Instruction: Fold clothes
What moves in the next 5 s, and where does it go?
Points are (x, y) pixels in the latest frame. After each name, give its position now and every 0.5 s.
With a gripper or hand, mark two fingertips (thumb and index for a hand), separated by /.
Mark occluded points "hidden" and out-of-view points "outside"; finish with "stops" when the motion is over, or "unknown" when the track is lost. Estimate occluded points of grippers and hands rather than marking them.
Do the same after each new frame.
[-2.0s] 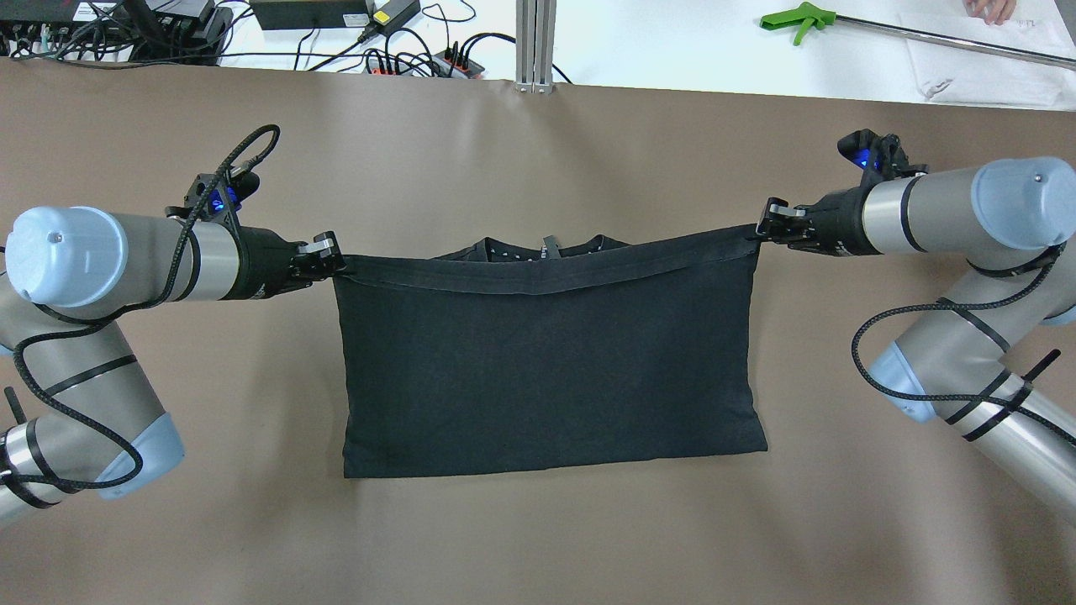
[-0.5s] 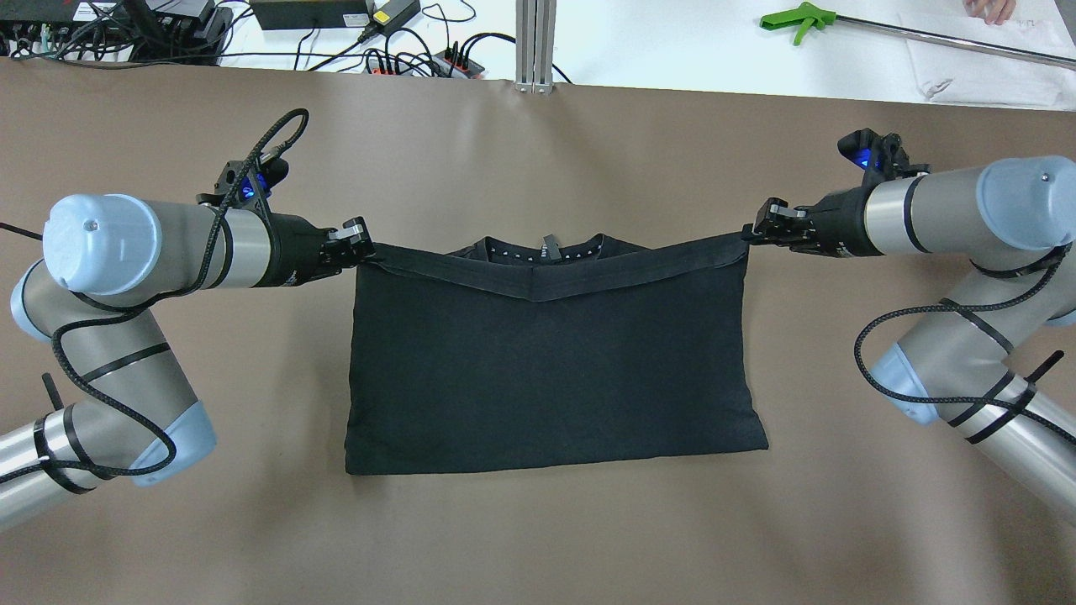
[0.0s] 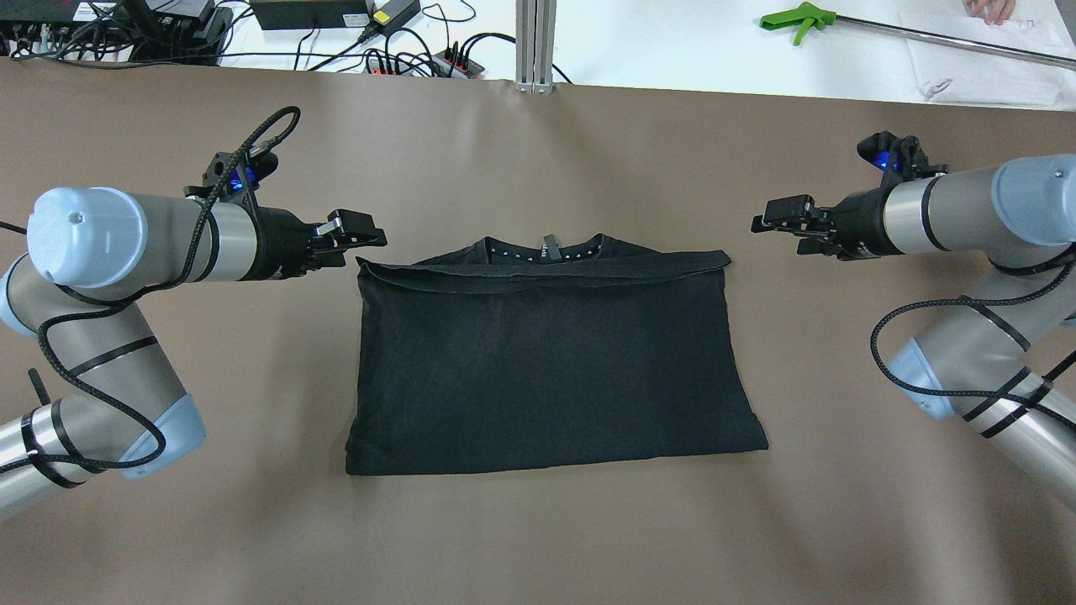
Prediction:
black T-shirt: (550, 360) (550, 360) (550, 360) (550, 360) (550, 360) (546, 367) (538, 381) (529, 396) (527, 409) stops
robot's left gripper: (350, 257)/(384, 240) (337, 256)/(384, 232) (337, 255)/(384, 230) (336, 253)/(383, 229) (334, 251)/(382, 227) (333, 250)/(380, 225) (332, 247)/(379, 223) (330, 246)/(378, 223) (314, 252)/(362, 230) (294, 298)/(342, 276) (304, 375)/(350, 359)
robot's right gripper: (755, 226)/(793, 245) (756, 277)/(800, 300) (744, 341)/(788, 364) (724, 380)/(770, 401) (728, 405)/(774, 423) (724, 426)/(757, 438) (730, 443)/(733, 444) (688, 503)/(690, 503) (637, 574)/(641, 574) (654, 463)/(699, 470) (680, 403)/(727, 415)

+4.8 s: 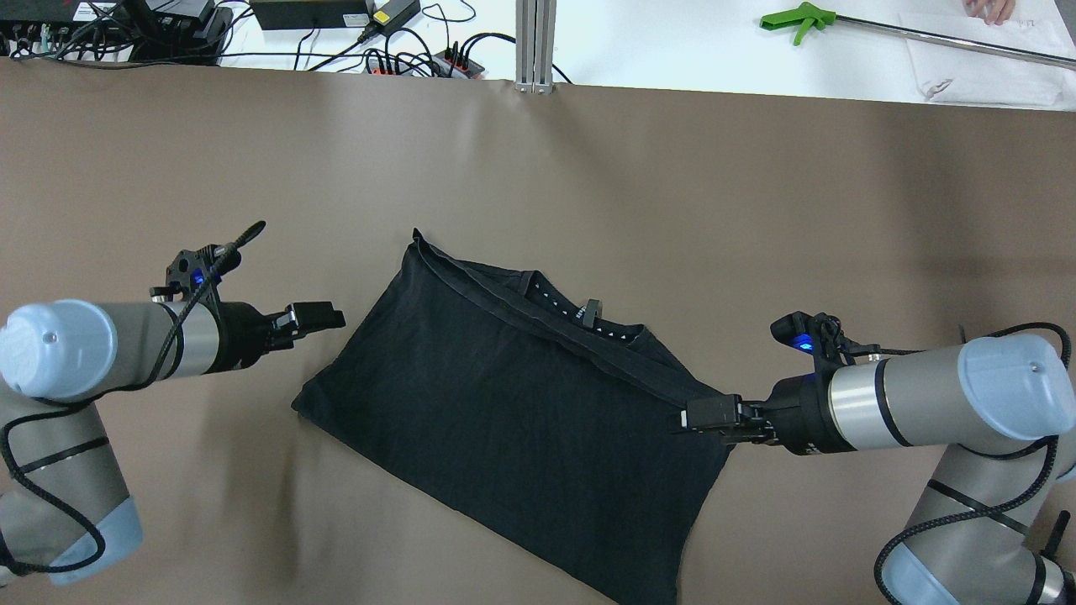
black T-shirt: (530, 415) (530, 415) (530, 415) (530, 415) (531, 415) (535, 414) (536, 392) (539, 360) (543, 338) (546, 326) (545, 326)
robot's left gripper: (296, 341)/(344, 321) (297, 394)/(343, 378) (281, 405)/(329, 391) (302, 407)/(347, 395) (322, 403)/(341, 397) (332, 392)/(335, 392) (359, 315)/(362, 314) (407, 221)/(410, 220) (460, 167)/(463, 166) (451, 141)/(466, 135) (418, 102)/(470, 84)
robot's right gripper: (669, 423)/(717, 434) (684, 395)/(731, 409) (687, 392)/(734, 407) (687, 389)/(733, 404) (687, 388)/(734, 403) (688, 387)/(734, 402) (688, 385)/(735, 400) (694, 377)/(741, 392) (695, 375)/(741, 390) (693, 372)/(739, 387) (689, 362)/(738, 371)

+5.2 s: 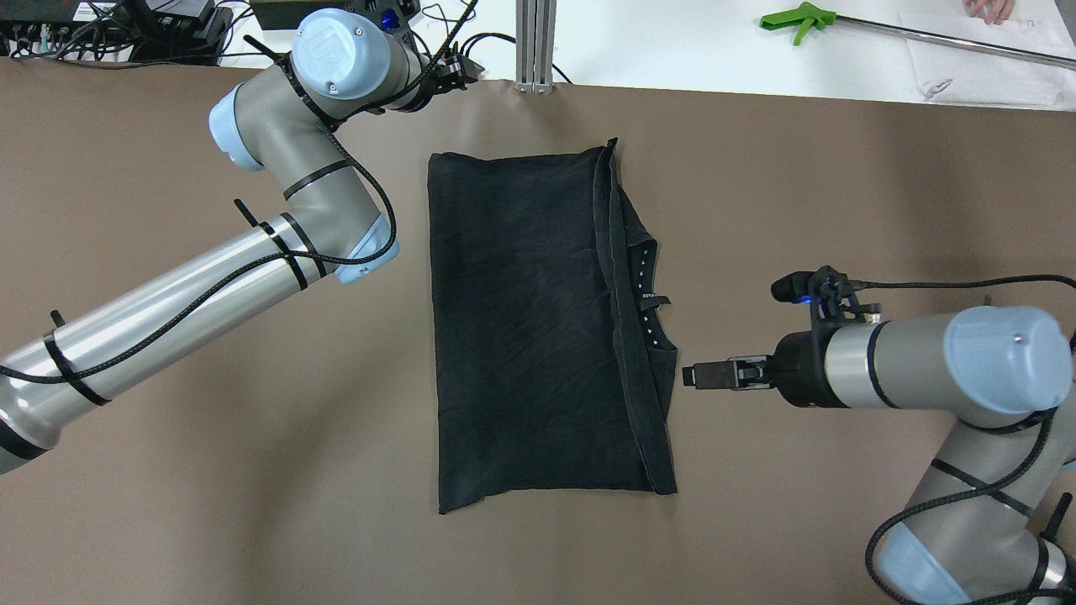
human hand: (970, 13)/(987, 24) (969, 9)/(984, 17) (975, 13)/(994, 24) (1006, 7)/(1031, 25) (1005, 9)/(1029, 29) (1001, 8)/(1023, 28) (1000, 9)/(1023, 27) (1001, 10)/(1026, 26) (998, 8)/(1021, 25) stops
robot's left gripper: (409, 103)/(462, 85) (396, 105)/(449, 87) (393, 104)/(447, 86) (391, 106)/(444, 88) (388, 110)/(441, 92) (388, 111)/(441, 94) (387, 111)/(440, 94) (388, 112)/(440, 95) (390, 118)/(443, 101) stops
robot's right gripper: (684, 376)/(736, 373) (628, 440)/(685, 420) (620, 482)/(675, 454) (632, 498)/(679, 472) (649, 491)/(674, 477) (651, 487)/(672, 476) (644, 499)/(670, 484) (643, 508)/(667, 494) (653, 502)/(668, 494) (660, 496)/(661, 496) (666, 474)/(667, 474)

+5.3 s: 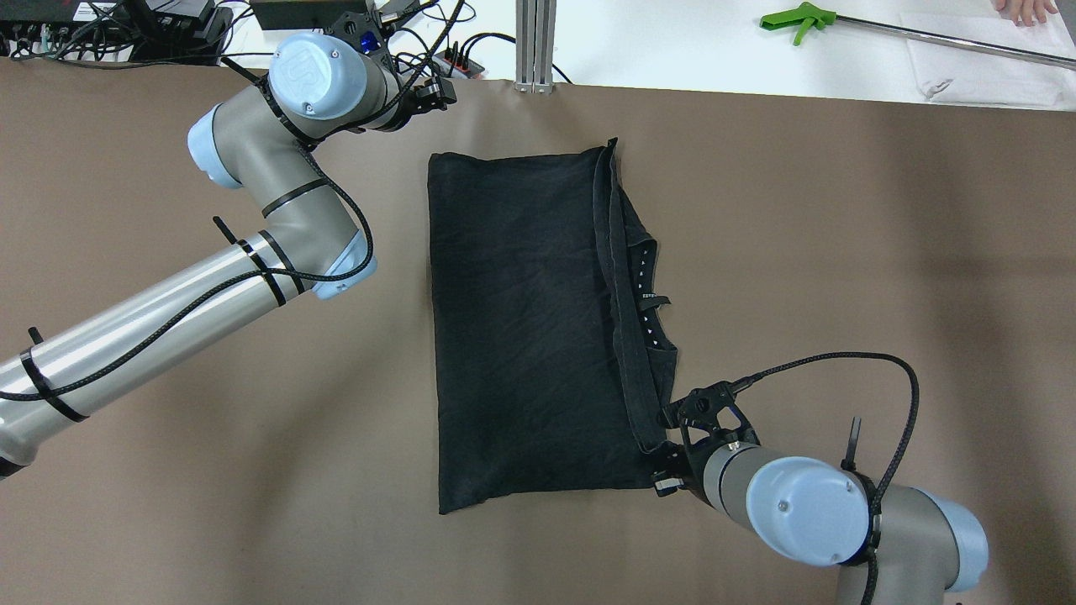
black T-shirt: (545, 326) (546, 328) (570, 357) (582, 366) stops
robot's left gripper: (391, 121)/(443, 105) (390, 121)/(443, 105) (381, 122)/(433, 106) (383, 125)/(436, 110) (386, 124)/(439, 110) (391, 120)/(444, 104) (385, 111)/(439, 95) (376, 103)/(429, 87) stops
robot's right gripper: (676, 454)/(677, 454) (680, 469)/(681, 469) (730, 529)/(731, 530) (747, 529)/(759, 536) (702, 458)/(744, 480) (652, 356)/(706, 363) (606, 255)/(664, 248) (600, 207)/(650, 198) (607, 203)/(649, 193) (625, 208)/(659, 198) (685, 202)/(705, 194)

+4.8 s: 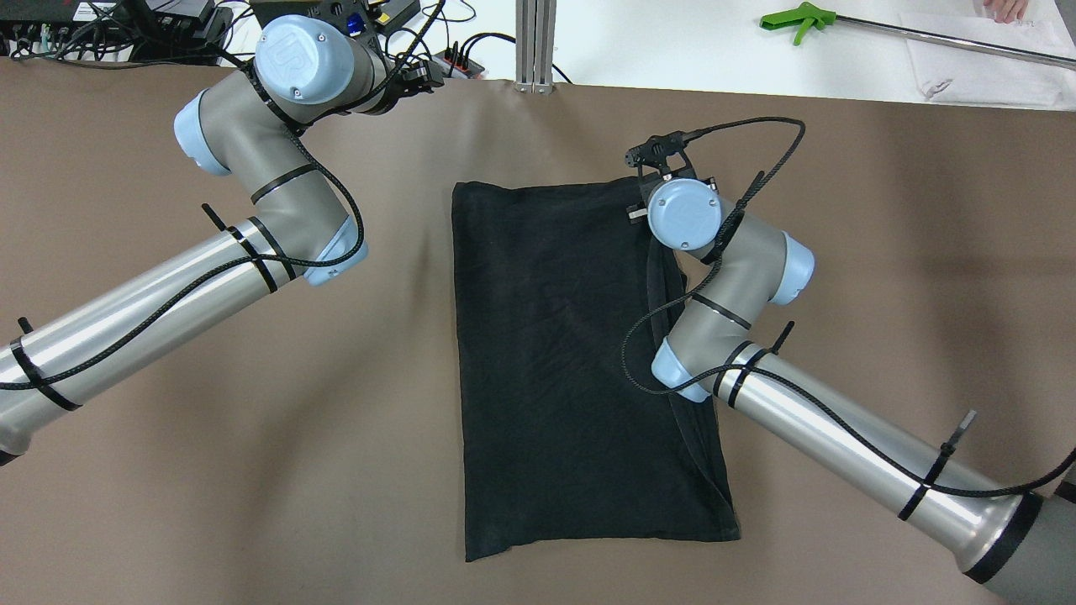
human hand: (984, 10)/(999, 22) (976, 10)/(995, 20) (969, 11)/(988, 21) (959, 10)/(976, 19) (949, 10)/(961, 17) (923, 10)/(936, 17) (913, 13)/(925, 19) outside outside outside outside
robot's left gripper: (377, 103)/(430, 87) (382, 104)/(435, 89) (382, 105)/(435, 89) (385, 109)/(439, 93) (386, 111)/(439, 95) (386, 112)/(439, 97) (386, 111)/(439, 96) (386, 111)/(439, 96) (385, 112)/(438, 97) (392, 119)/(445, 104) (396, 121)/(449, 106)
robot's right gripper: (654, 202)/(678, 194) (686, 204)/(709, 195) (641, 205)/(677, 198) (623, 234)/(669, 227) (644, 241)/(670, 237) (668, 244)/(669, 244) (686, 244)/(700, 239) (668, 263)/(719, 245) (658, 284)/(710, 268) stops

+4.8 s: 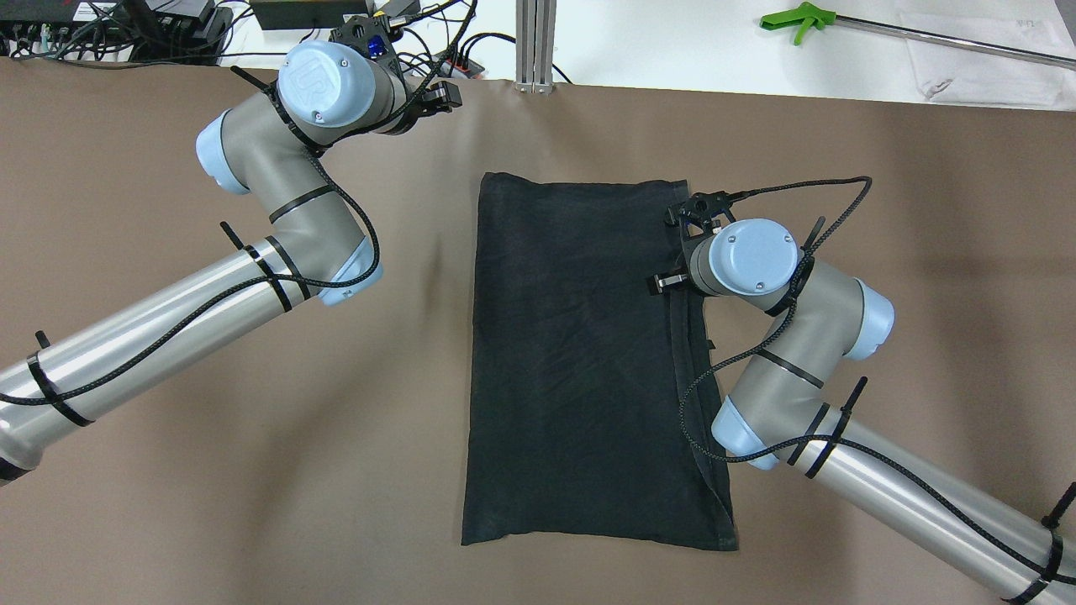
robot's right gripper: (664, 283)/(716, 269) (668, 286)/(720, 271) (680, 286)/(731, 271) (718, 301)/(770, 283) (689, 288)/(745, 272) (627, 294)/(681, 288) (618, 324)/(668, 322) (661, 353)/(710, 356) (659, 365)/(708, 371) (665, 372)/(715, 377) (657, 386)/(706, 393)

